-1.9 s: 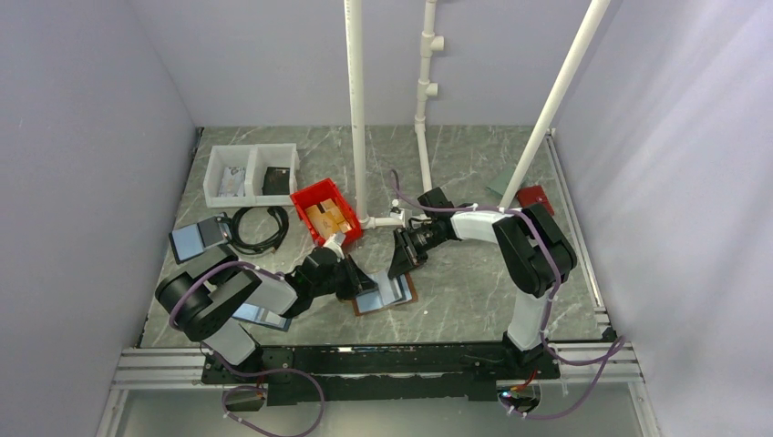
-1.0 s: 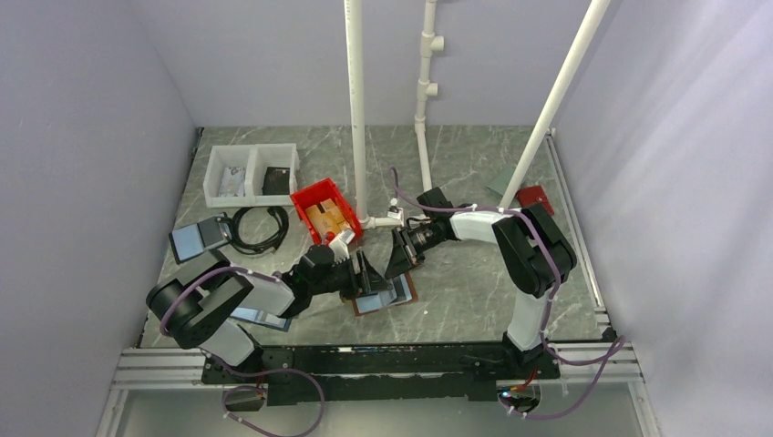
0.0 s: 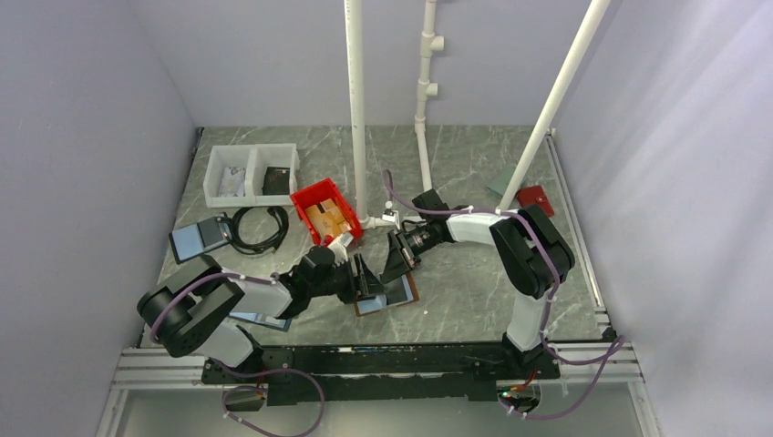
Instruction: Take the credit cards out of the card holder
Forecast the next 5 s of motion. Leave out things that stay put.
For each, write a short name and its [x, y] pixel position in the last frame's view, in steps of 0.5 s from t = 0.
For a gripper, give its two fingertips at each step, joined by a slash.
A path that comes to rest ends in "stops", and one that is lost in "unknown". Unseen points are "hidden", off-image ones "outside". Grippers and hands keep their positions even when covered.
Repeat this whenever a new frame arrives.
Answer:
brown card holder: [385, 293] [385, 293] [383, 293] [379, 289] [381, 282] [381, 280] [380, 279] [368, 281] [371, 286] [375, 290] [395, 286]
light grey credit card: hidden hidden hidden [368, 285] [373, 277] [375, 274] [378, 273] [385, 274] [388, 272] [391, 271] [393, 267]
robot's left gripper: [375, 294]/[387, 289] [368, 293]/[380, 288] [369, 291]/[369, 291] [366, 287]/[366, 287] [372, 282]/[372, 282] [375, 280]/[375, 280] [372, 279]/[372, 279] [361, 279]/[361, 279] [372, 286]/[372, 286] [381, 285]/[381, 285] [390, 277]/[391, 277]
robot's right gripper: [381, 281]/[383, 281] [381, 285]/[383, 284] [382, 284]/[384, 283] [383, 284]/[384, 282] [384, 281]/[386, 279] [384, 279]/[384, 278] [384, 278]/[384, 278] [393, 274]/[393, 274] [397, 271]/[397, 271] stops

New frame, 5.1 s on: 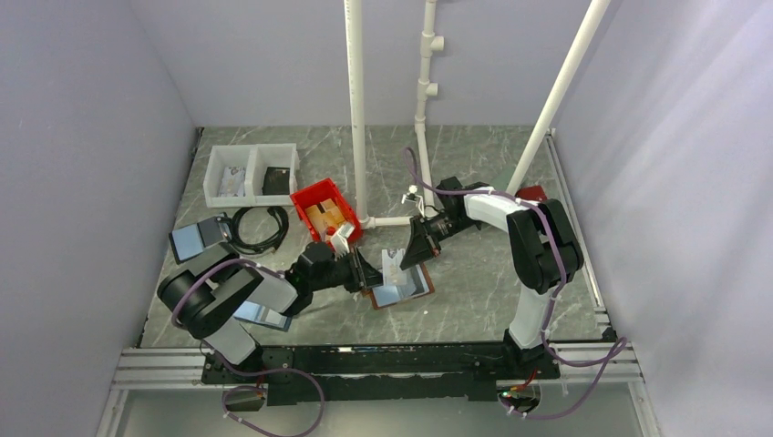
light grey credit card: [394, 267] [394, 267] [394, 268] [393, 268] [392, 268] [369, 257] [306, 225] [253, 182] [223, 159] [226, 167] [231, 180]
robot's left gripper: [388, 280]/[389, 280] [372, 284]/[377, 282] [360, 279]/[373, 278] [381, 272]/[387, 272] [389, 271]/[389, 271] [372, 270]/[372, 270] [303, 230]/[303, 230] [243, 191]/[243, 191] [220, 164]/[220, 164] [231, 167]/[231, 167] [206, 167]/[221, 162]
robot's right gripper: [401, 267]/[401, 267] [401, 266]/[401, 266] [401, 267]/[401, 267] [401, 268]/[401, 268] [400, 268]/[400, 268] [403, 267]/[403, 262] [411, 256]/[413, 247] stops

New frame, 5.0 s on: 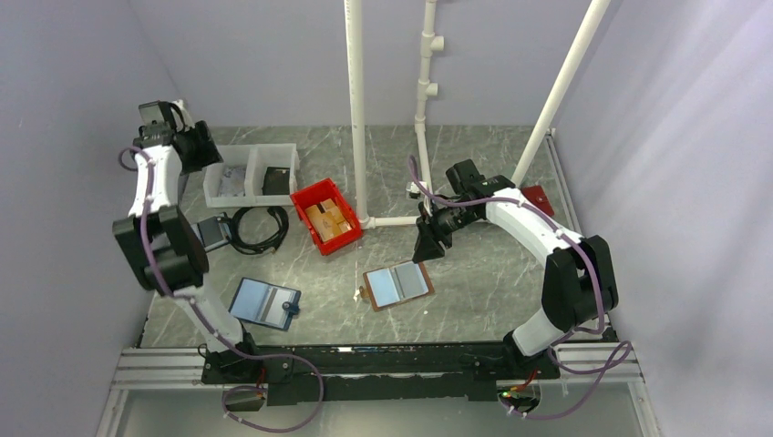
robot's left gripper: [203, 167]/[223, 159] [241, 207]/[261, 189] [299, 240]/[317, 228] [336, 269]/[355, 264] [364, 276]/[387, 276] [379, 279]/[400, 279] [389, 282]/[401, 281] [388, 286]/[400, 284] [392, 285]/[406, 284] [393, 287]/[393, 287] [392, 286]/[392, 286]
robot's right gripper: [413, 260]/[415, 251] [418, 263]/[418, 250] [421, 264]/[421, 252] [422, 264]/[423, 252] [423, 262]/[424, 251] [422, 259]/[424, 255] [418, 273]/[419, 272] [419, 277]/[419, 276] [410, 280]/[410, 279] [403, 282]/[404, 281] [410, 273]/[412, 271]

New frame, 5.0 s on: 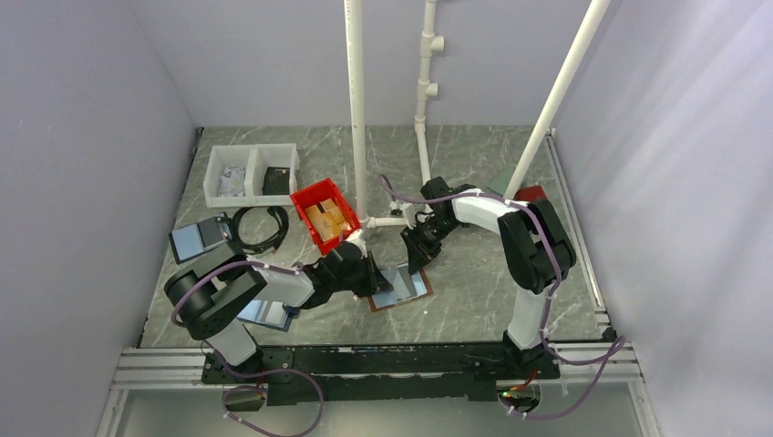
brown card holder: [397, 287] [398, 287] [398, 287] [395, 287] [394, 287] [394, 287] [394, 287] [393, 287] [387, 288] [376, 288] [374, 289]
robot's left gripper: [391, 286]/[391, 286] [395, 287]/[395, 287] [387, 283]/[395, 281] [378, 291]/[389, 292] [385, 294]/[402, 304] [382, 290]/[396, 300] [388, 291]/[402, 303] [388, 295]/[392, 298] [381, 297]/[381, 297] [358, 288]/[358, 288] [339, 286]/[346, 283]
robot's right gripper: [410, 273]/[412, 271] [405, 279]/[406, 278] [402, 283]/[402, 282] [394, 284]/[394, 283] [390, 284]/[391, 283] [390, 285]/[391, 284] [390, 285]/[391, 284] [390, 285]/[391, 284] [391, 281]/[393, 279] stops

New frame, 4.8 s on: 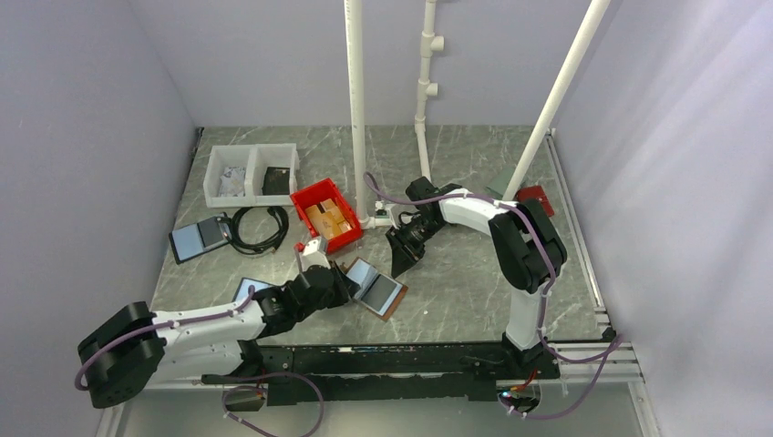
robot's left gripper: [354, 286]/[358, 285] [342, 281]/[357, 279] [351, 286]/[370, 290] [367, 286]/[371, 286] [384, 290]/[387, 290] [384, 291]/[388, 290] [384, 292]/[390, 291] [386, 291]/[393, 290] [387, 290]/[387, 290] stops
robot's right gripper: [392, 276]/[393, 274] [387, 281]/[388, 279] [394, 273]/[395, 270] [407, 291]/[405, 286] [407, 299]/[406, 296] stops

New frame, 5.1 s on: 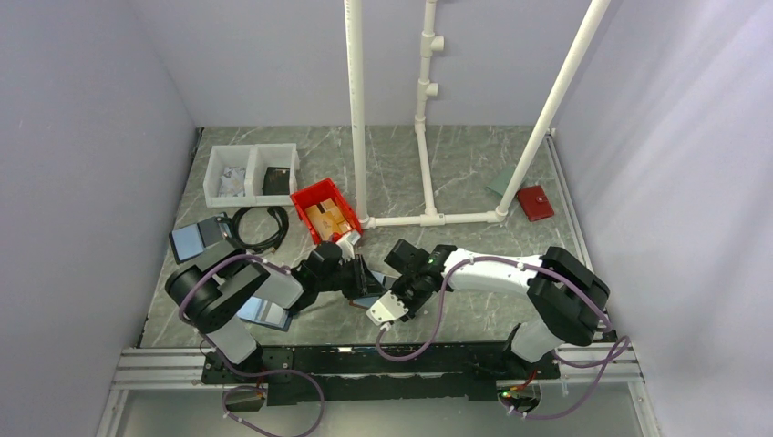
brown card holder: [384, 295] [384, 295] [380, 296] [375, 297] [371, 298] [369, 299] [376, 300] [383, 300] [389, 301] stops
black credit card: [386, 293] [386, 293] [383, 295] [378, 295] [372, 297] [367, 297] [363, 293] [359, 289] [359, 285] [377, 280] [389, 279]
robot's left gripper: [384, 292]/[387, 291] [386, 292]/[386, 292] [378, 292]/[378, 292] [372, 293]/[372, 293] [366, 296]/[366, 296] [360, 297]/[360, 297] [356, 295]/[356, 295] [346, 287]/[346, 287] [351, 284]/[351, 284] [366, 279]/[366, 279] [387, 281]/[387, 281]
robot's right gripper: [410, 304]/[403, 296] [409, 303]/[402, 295] [406, 304]/[399, 296] [402, 305]/[396, 298] [398, 304]/[394, 299] [397, 305]/[392, 300] [396, 304]/[392, 300] [413, 305]/[405, 294] [421, 313]/[411, 298] [406, 288]/[400, 271] [406, 285]/[402, 269]

